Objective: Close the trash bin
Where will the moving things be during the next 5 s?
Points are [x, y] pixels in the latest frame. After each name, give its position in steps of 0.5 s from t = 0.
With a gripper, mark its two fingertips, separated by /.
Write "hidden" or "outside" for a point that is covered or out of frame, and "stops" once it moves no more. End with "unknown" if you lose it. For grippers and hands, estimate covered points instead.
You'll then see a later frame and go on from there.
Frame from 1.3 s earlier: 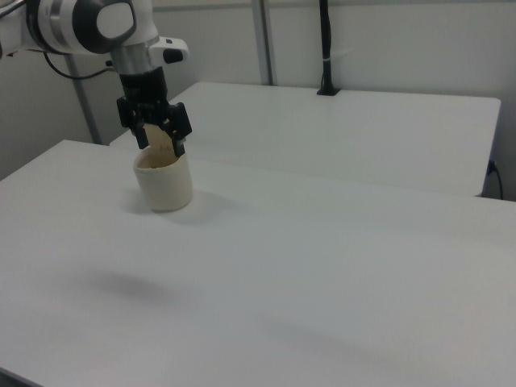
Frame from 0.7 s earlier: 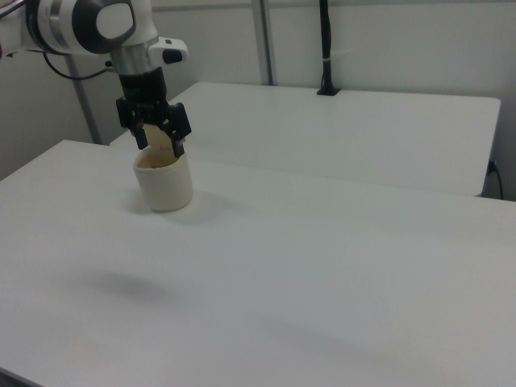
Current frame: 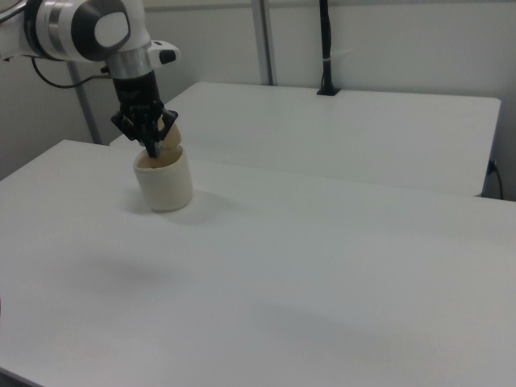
cream trash bin lid: [158, 132] [158, 132] [158, 132] [158, 133] [158, 135] [157, 137] [158, 143] [158, 151] [159, 157] stops
gripper: [159, 156]/[154, 156] [163, 135]/[163, 135] [164, 106]/[164, 106] [159, 102]/[158, 102] [158, 112]/[158, 112] [156, 115]/[155, 115] [154, 145]/[153, 145] [155, 161]/[155, 161] [155, 157]/[154, 157] [161, 146]/[138, 145] [163, 153]/[125, 149]

